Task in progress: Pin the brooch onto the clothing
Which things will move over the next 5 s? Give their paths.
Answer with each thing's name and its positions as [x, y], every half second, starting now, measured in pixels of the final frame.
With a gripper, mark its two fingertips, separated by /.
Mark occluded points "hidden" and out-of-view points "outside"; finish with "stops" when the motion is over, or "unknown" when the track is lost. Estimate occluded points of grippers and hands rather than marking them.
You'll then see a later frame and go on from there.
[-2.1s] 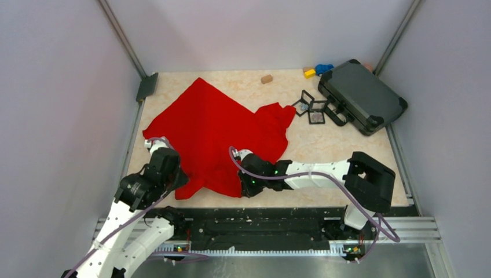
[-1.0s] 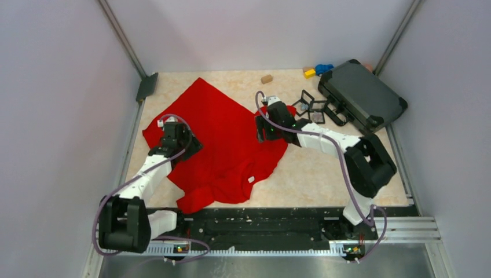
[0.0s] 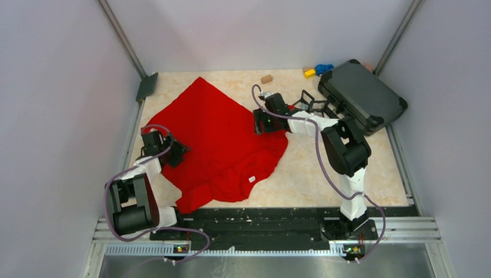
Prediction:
gold brooch: [302, 107] hidden hidden hidden hidden hidden hidden hidden hidden [276, 114] [255, 143]
robot's left gripper: [183, 158]/[190, 149] [175, 121]/[188, 114] [168, 137]/[183, 133] [169, 136]/[185, 133] [171, 136]/[187, 133] [171, 136]/[187, 133] [171, 136]/[187, 133] [171, 136]/[187, 133] [178, 136]/[193, 134] [216, 141]/[227, 144] [237, 149]/[244, 152]
robot's right gripper: [255, 131]/[267, 129] [267, 110]/[280, 106] [294, 102]/[302, 98] [298, 105]/[305, 102] [299, 109]/[304, 106] [302, 108]/[305, 106] [302, 109]/[305, 107] [307, 106]/[307, 106] [305, 99]/[305, 99] [280, 113]/[280, 113] [255, 145]/[255, 145]

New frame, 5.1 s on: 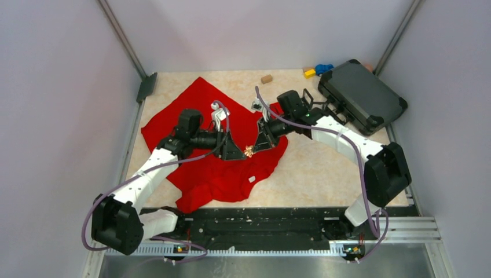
gold brooch: [249, 151] [247, 155] [247, 159] [245, 156] [242, 146] [239, 139] [239, 139] [237, 139] [238, 139] [237, 140] [233, 137]
robot's left gripper: [240, 153]/[246, 156] [242, 155]/[245, 157] [243, 157]/[245, 158] [246, 159]/[246, 159] [241, 140]/[241, 140] [238, 140]/[238, 140] [239, 140]/[239, 140] [238, 140]/[238, 140] [238, 140]/[238, 140] [238, 141]/[238, 141] [232, 141]/[232, 141]
robot's right gripper: [252, 150]/[252, 150] [249, 155]/[249, 155] [249, 158]/[249, 158] [249, 158]/[249, 158] [254, 139]/[260, 130] [243, 143]/[241, 135] [241, 141]/[240, 139] [238, 138]/[238, 138] [238, 139]/[238, 138] [244, 140]/[246, 133] [247, 134]/[256, 131]

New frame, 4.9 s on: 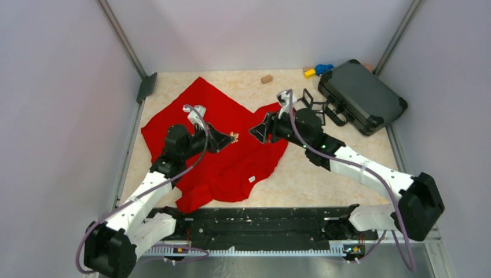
robot's left gripper: [233, 137]/[233, 137] [229, 138]/[229, 138] [229, 133]/[229, 133] [229, 137]/[229, 137] [230, 137]/[230, 137] [233, 146]/[233, 146] [237, 143]/[237, 143] [240, 143]/[240, 143] stops
robot's right gripper: [249, 130]/[257, 127] [247, 145]/[254, 142] [242, 143]/[248, 140] [245, 145]/[250, 142] [248, 143]/[248, 143] [247, 145]/[251, 144] [249, 145]/[249, 145] [248, 143]/[248, 143] [247, 142]/[247, 142] [247, 143]/[247, 143] [246, 147]/[246, 147]

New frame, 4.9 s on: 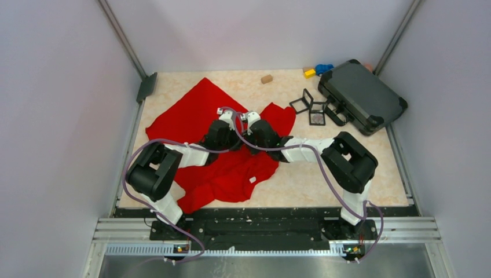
robot's right gripper: [246, 146]/[246, 146] [246, 148]/[246, 148] [246, 151]/[246, 151] [251, 147]/[251, 147] [251, 146]/[251, 146] [249, 148]/[249, 148] [247, 150]/[247, 150] [247, 153]/[247, 153] [246, 153]/[246, 153] [243, 148]/[249, 143] [258, 147]/[265, 143]

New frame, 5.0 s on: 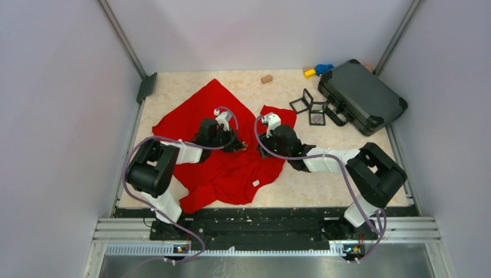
robot's right gripper: [257, 147]/[264, 143] [247, 152]/[254, 148] [248, 151]/[249, 150] [245, 150]/[245, 150] [245, 151]/[247, 149] [256, 142]/[261, 139] [256, 151]/[258, 149] [251, 146]/[252, 146] [250, 147]/[250, 147] stops

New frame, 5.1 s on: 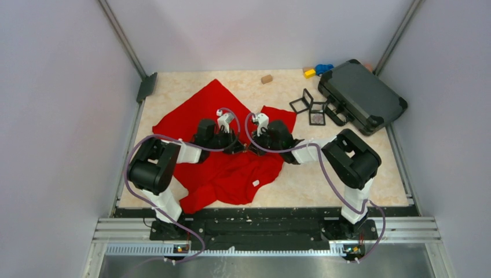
robot's left gripper: [246, 148]/[246, 148] [246, 148]/[246, 148] [246, 149]/[246, 149] [246, 148]/[246, 148] [246, 146]/[246, 146] [245, 146]/[245, 146] [237, 145]/[247, 146] [216, 140]/[229, 138] [203, 138]/[216, 134] stops
robot's right gripper: [248, 147]/[248, 147] [247, 147]/[247, 147] [247, 148]/[247, 148] [247, 147]/[247, 147] [250, 144]/[250, 144] [255, 143]/[255, 143] [257, 138]/[263, 135] [285, 133]/[296, 130] [307, 119]/[315, 117] [313, 115]/[319, 113] [313, 117]/[318, 115]

